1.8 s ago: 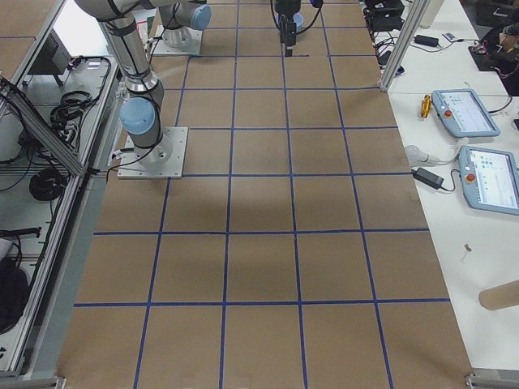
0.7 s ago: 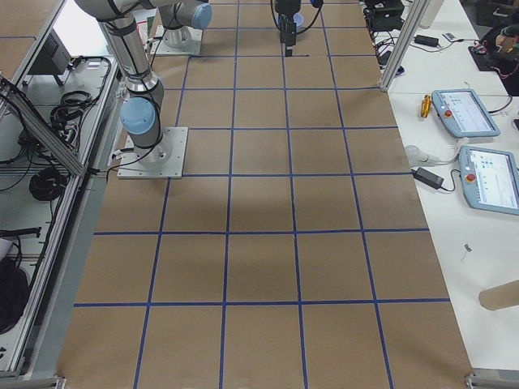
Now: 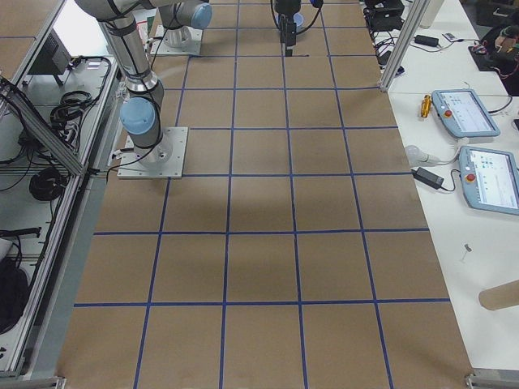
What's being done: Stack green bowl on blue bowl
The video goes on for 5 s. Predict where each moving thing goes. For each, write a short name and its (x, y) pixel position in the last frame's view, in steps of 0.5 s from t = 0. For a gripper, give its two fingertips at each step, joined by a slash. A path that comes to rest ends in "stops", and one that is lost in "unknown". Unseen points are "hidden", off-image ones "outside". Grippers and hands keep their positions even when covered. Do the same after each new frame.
robot's left gripper: outside outside outside outside outside outside outside outside outside outside (283, 9)/(282, 10)

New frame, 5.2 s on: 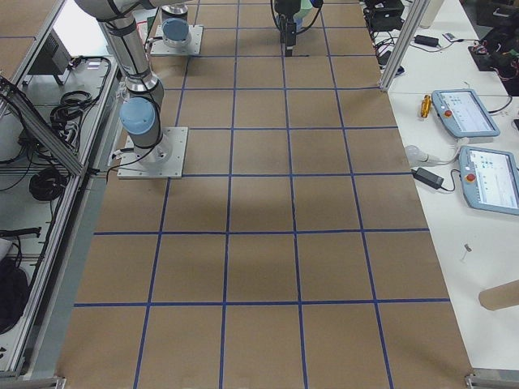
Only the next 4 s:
green bowl: (302, 7) (299, 10) (296, 15) stops
robot's left gripper: (281, 10)/(280, 11) (278, 12)/(277, 12) (278, 13)/(276, 13) (285, 8)/(272, 11) outside/(274, 5) outside outside stops

